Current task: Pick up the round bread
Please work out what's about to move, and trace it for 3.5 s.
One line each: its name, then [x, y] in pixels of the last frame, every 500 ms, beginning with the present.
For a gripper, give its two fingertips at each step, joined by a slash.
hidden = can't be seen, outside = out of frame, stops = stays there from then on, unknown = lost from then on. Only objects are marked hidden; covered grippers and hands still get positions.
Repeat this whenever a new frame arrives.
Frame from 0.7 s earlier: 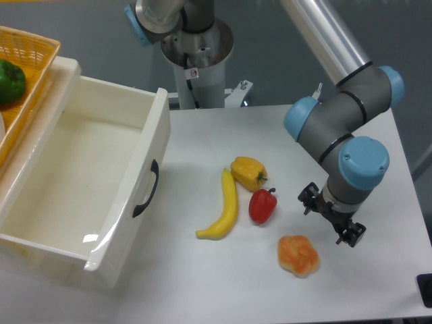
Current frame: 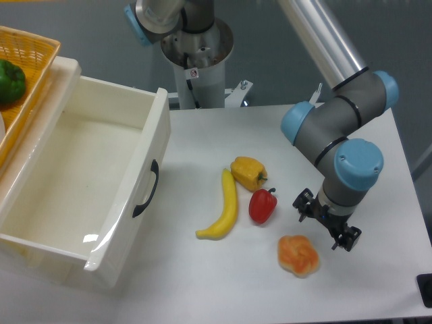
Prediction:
round orange bread roll: [298, 255] [298, 255] [298, 255] [297, 256] [302, 258] [319, 254] [335, 245] [342, 241]
gripper: [335, 245]/[305, 220] [325, 251]/[295, 228] [315, 255]/[284, 234] [310, 251]/[285, 234] [301, 246]/[301, 246] [324, 245]/[324, 245] [342, 230]/[342, 230] [345, 230]/[345, 230]

